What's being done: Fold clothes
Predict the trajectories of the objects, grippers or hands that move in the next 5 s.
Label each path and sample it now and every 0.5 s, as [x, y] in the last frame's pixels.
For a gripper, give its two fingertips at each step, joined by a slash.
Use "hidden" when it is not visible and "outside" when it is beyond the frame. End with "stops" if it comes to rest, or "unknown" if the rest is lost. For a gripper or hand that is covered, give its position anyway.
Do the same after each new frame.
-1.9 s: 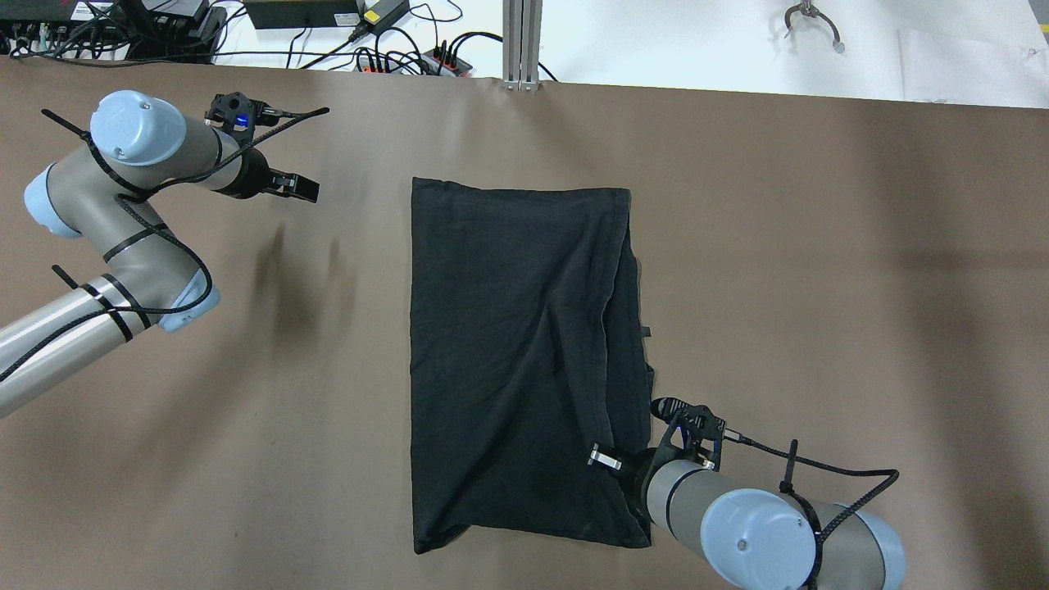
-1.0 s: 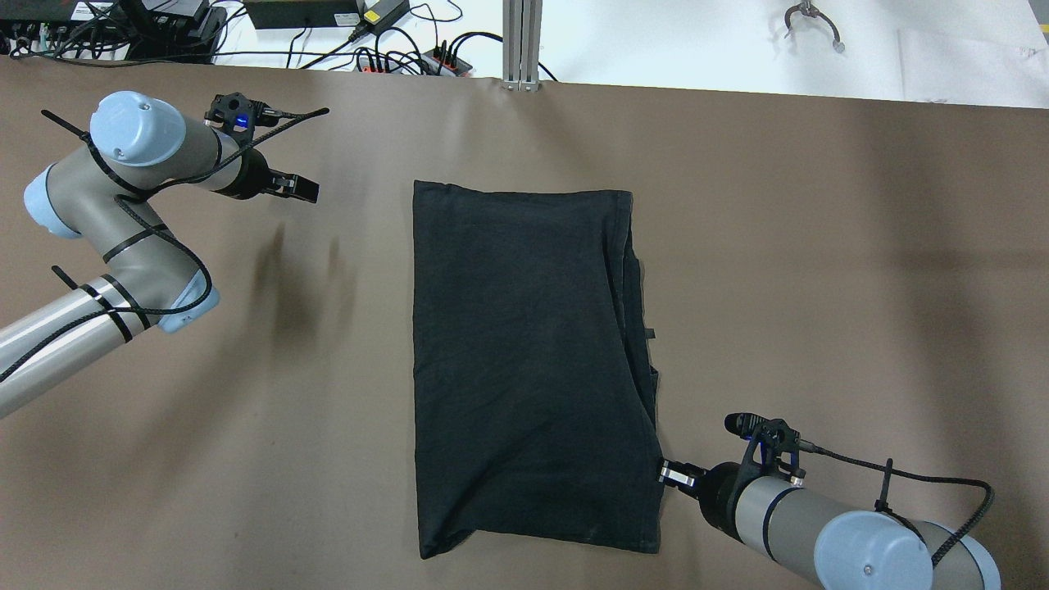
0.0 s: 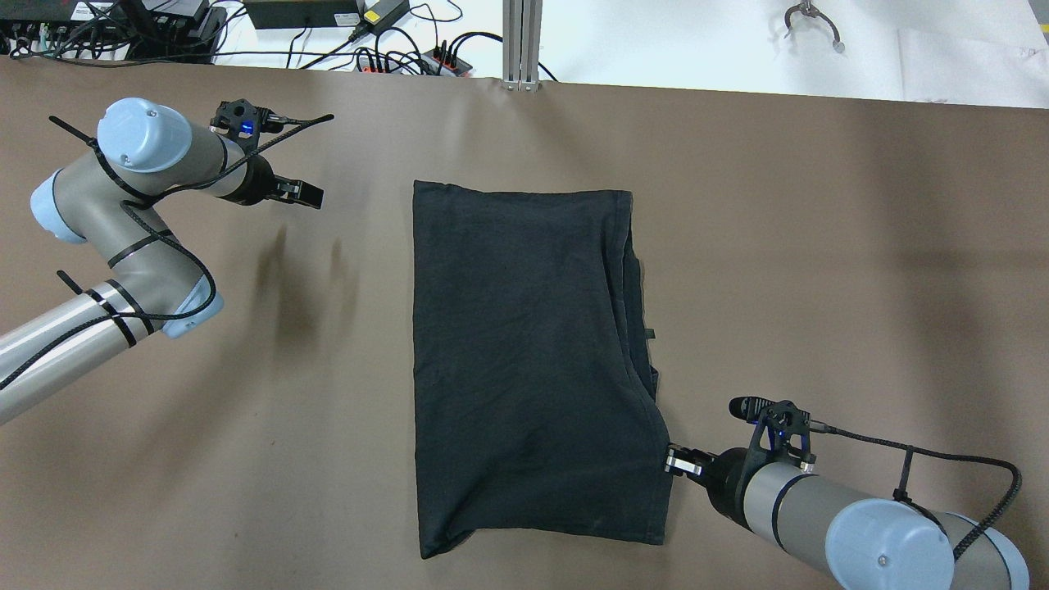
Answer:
robot's left gripper: [272, 195]/[320, 203] [273, 195]/[320, 204] [276, 194]/[323, 202] [298, 225]/[347, 220] [318, 369]/[366, 350] [390, 463]/[438, 444] [433, 507]/[480, 486] [440, 533]/[487, 513] [449, 519]/[480, 504] [456, 512]/[474, 504] [451, 507]/[452, 506]
robot's right gripper: [668, 450]/[669, 450] [682, 454]/[687, 455] [615, 417]/[669, 428] [605, 413]/[657, 439] [600, 408]/[650, 436] [601, 408]/[651, 436] [602, 404]/[653, 433] [605, 403]/[655, 431] [605, 403]/[655, 432] [606, 403]/[656, 432] [608, 414]/[656, 443]

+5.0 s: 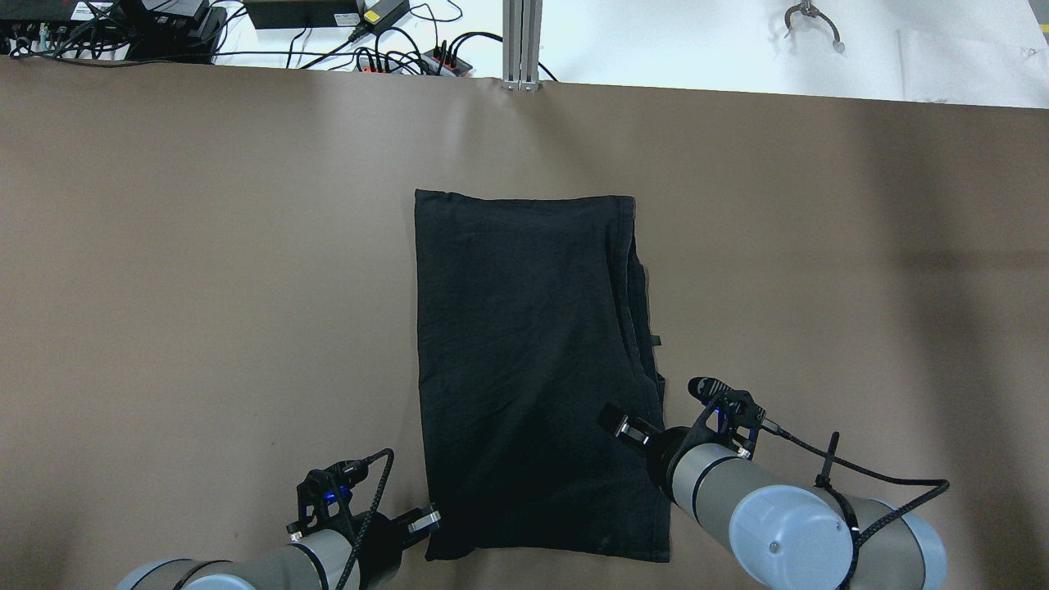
black garment: [536, 379] [533, 380] [533, 380] [532, 380] [532, 378] [531, 377] [530, 377] [525, 379] [520, 381] [517, 368] [515, 346]
robot's left gripper: [450, 507]/[452, 506] [442, 507]/[444, 507] [441, 506]/[442, 506] [441, 506]/[443, 506] [442, 506]/[443, 505] [443, 506]/[444, 505] [448, 502]/[449, 502] [425, 523]/[426, 522] [414, 434]/[415, 434] [415, 322]/[416, 321] [423, 276]/[424, 275]
robot's right gripper: [608, 414]/[656, 443] [612, 462]/[659, 493] [605, 473]/[651, 503] [598, 462]/[639, 493] [595, 459]/[628, 488] [601, 467]/[608, 474] [596, 464]/[603, 471] [586, 507]/[594, 514] [585, 477]/[595, 484] [601, 364]/[609, 370] [594, 316]/[602, 321]

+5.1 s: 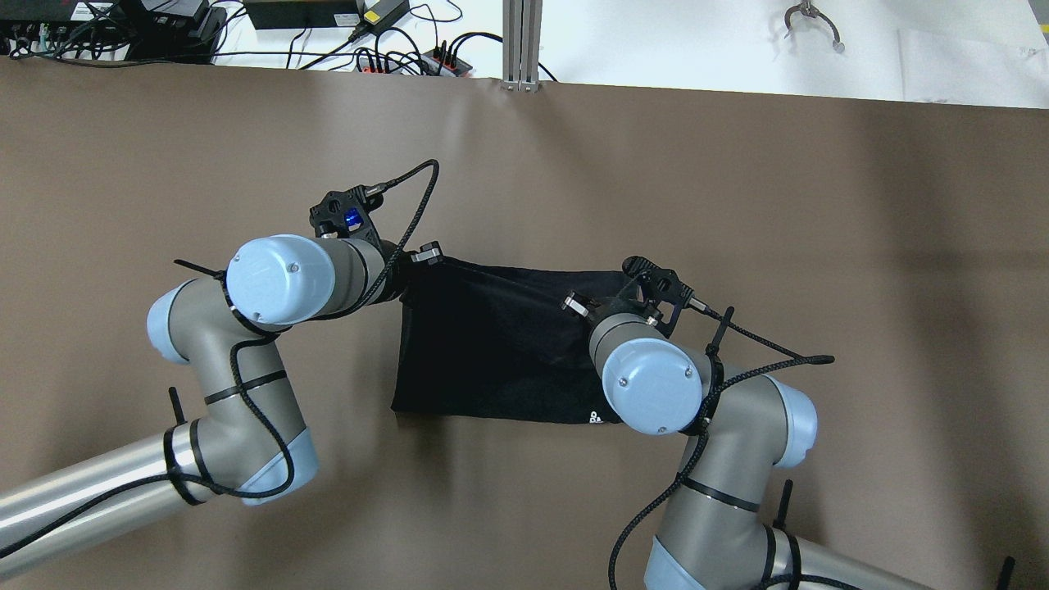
black garment: [515, 341] [514, 335] [513, 334] [513, 334] [513, 334] [513, 334] [515, 327] [516, 318] stops
robot's left gripper: [426, 267]/[428, 267] [412, 232]/[440, 222] [376, 224]/[427, 203] [366, 230]/[416, 209] [361, 231]/[411, 211] [358, 236]/[408, 216] [359, 237]/[408, 218] [359, 241]/[409, 222] [422, 301]/[467, 288] [457, 283]/[464, 281] [442, 222]/[442, 222]
robot's right gripper: [592, 307]/[603, 314] [577, 266]/[617, 289] [554, 293]/[605, 319] [550, 376]/[569, 383] [571, 366]/[571, 366] [574, 315]/[574, 315] [575, 295]/[575, 295] [597, 215]/[598, 216] [566, 205]/[601, 221] [567, 218]/[619, 240] [569, 231]/[621, 251]

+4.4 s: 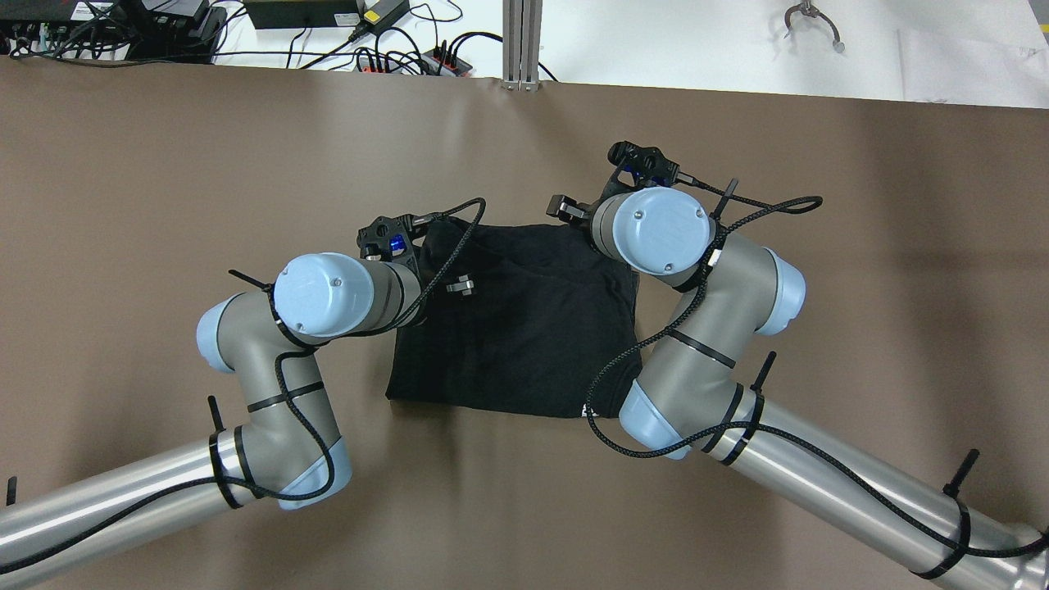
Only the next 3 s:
claw reacher tool: [811, 18] [820, 13] [829, 7] [804, 10] [727, 22] [711, 14] hidden
robot's left gripper: [451, 297]/[469, 292] [447, 229]/[447, 229] [425, 204]/[426, 204] [356, 161]/[357, 161] [111, 153]/[155, 154] outside outside
robot's right gripper: [566, 214]/[618, 237] [569, 229]/[621, 250] [569, 237]/[621, 256] [590, 249]/[645, 260] [760, 264]/[822, 252] outside outside

